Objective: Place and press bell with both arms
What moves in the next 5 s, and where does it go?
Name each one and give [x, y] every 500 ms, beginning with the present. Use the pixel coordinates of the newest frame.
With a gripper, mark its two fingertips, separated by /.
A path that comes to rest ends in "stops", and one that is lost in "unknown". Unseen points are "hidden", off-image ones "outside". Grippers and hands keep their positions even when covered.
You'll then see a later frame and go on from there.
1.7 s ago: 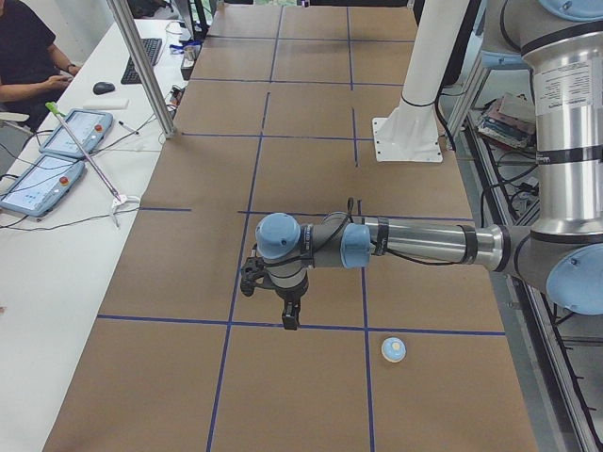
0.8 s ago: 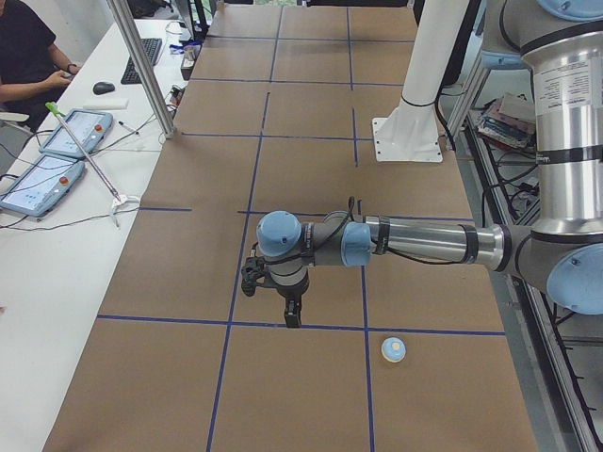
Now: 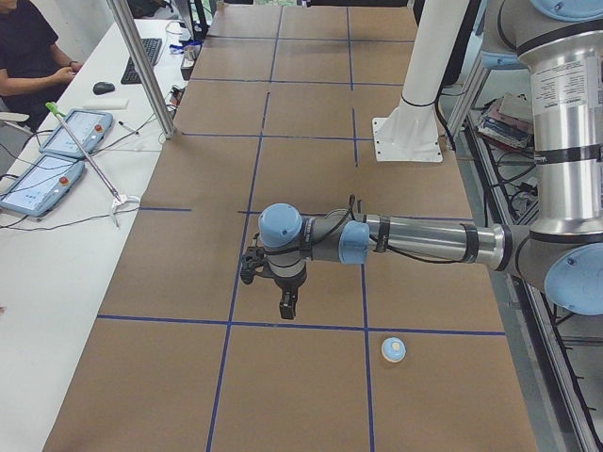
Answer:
robot's left gripper: [292, 315]/[297, 283] [293, 312]/[301, 282] [313, 318]/[321, 290] [355, 334]/[360, 305] [378, 351]/[382, 322] [387, 356]/[392, 327] [388, 360]/[393, 331] [388, 364]/[393, 335] [388, 363]/[393, 335] [390, 360]/[394, 337] [374, 315]/[378, 296]

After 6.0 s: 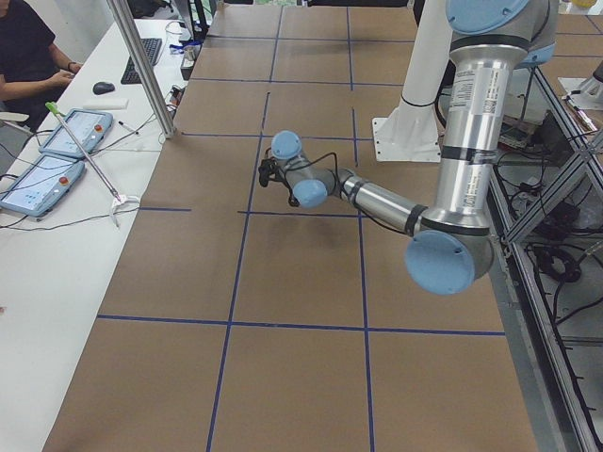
robot's left gripper: [293, 191]/[294, 176] [289, 149]/[288, 136] [286, 137]/[285, 127] [289, 138]/[289, 129] [288, 140]/[288, 131] [286, 140]/[287, 131] [286, 141]/[287, 131] [281, 128]/[282, 115] [272, 129]/[273, 115] [269, 158]/[273, 140] [266, 193]/[275, 172]
robot's right gripper: [311, 7]/[307, 2] [310, 7]/[306, 2] [310, 7]/[307, 2] [311, 7]/[307, 2] [311, 7]/[307, 2] [311, 7]/[307, 2] [311, 7]/[307, 2] [311, 7]/[307, 2] [307, 5]/outside [298, 13]/[297, 8] [291, 50]/[293, 43]

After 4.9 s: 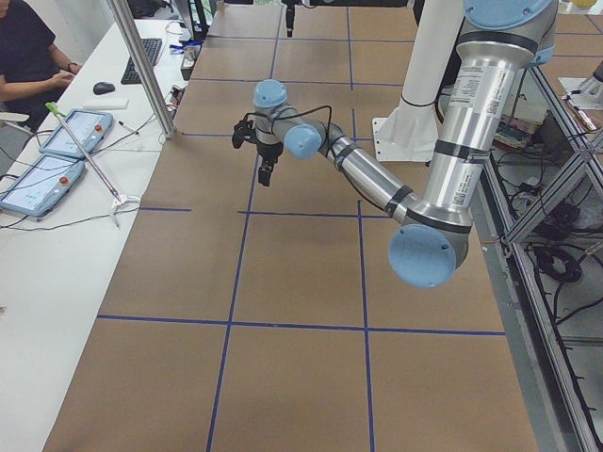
robot's left gripper: [266, 186]/[274, 165] [273, 211]/[280, 188] [283, 217]/[289, 194] [288, 214]/[294, 191] [289, 212]/[295, 189] [289, 212]/[296, 188] [291, 214]/[297, 191] [294, 228]/[302, 204] [294, 250]/[304, 224] [288, 291]/[301, 262] [308, 317]/[317, 284]
robot's right gripper: [291, 39]/[292, 32] [294, 86]/[296, 81] [291, 112]/[291, 112] [285, 127]/[285, 127] [288, 131]/[288, 131] [288, 130]/[288, 130] [284, 95]/[284, 95] [281, 52]/[281, 52] [285, 18]/[285, 18] [293, 7]/[293, 6] [298, 7]/[296, 3]

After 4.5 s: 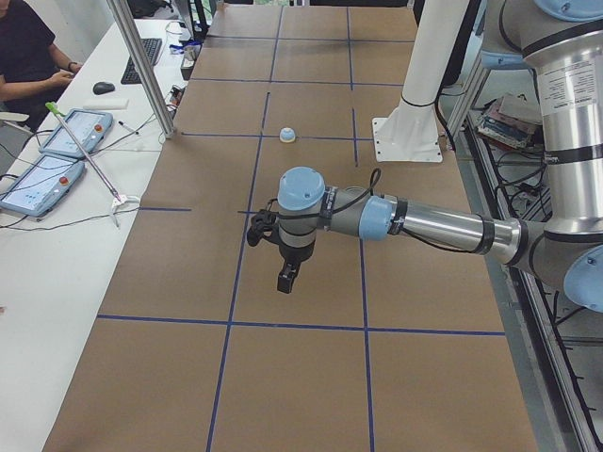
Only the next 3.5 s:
robot's left gripper: [288, 289]/[300, 260] [307, 316]/[316, 284] [319, 316]/[325, 283] [312, 311]/[319, 279] [306, 306]/[315, 274] [303, 305]/[312, 273] [303, 307]/[312, 275] [307, 318]/[314, 285]
robot's right gripper: [293, 7]/[293, 7] [298, 7]/[296, 3] [299, 6]/outside [305, 10]/[302, 4] stops

